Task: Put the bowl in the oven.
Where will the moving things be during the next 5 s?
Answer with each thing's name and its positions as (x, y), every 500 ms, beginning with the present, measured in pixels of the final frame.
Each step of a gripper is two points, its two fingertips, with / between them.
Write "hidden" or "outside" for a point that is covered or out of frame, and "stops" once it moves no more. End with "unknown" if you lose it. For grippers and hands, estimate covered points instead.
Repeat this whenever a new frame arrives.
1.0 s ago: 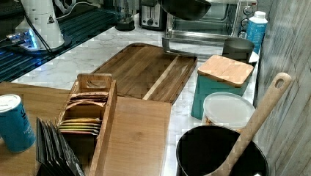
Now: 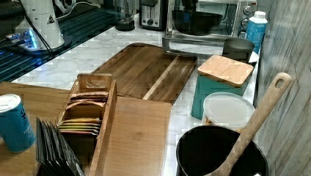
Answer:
black bowl: (197, 22) (200, 25) (202, 24) (203, 17) (204, 10) (200, 17) (198, 21) stops
robot gripper: (188, 26)/(190, 20) (197, 30)/(198, 24) (204, 30)/(204, 23) (205, 24)/(204, 18) (207, 18)/(205, 12) (206, 26)/(204, 19) (205, 30)/(204, 23) (206, 27)/(204, 21) (206, 25)/(205, 19) stops

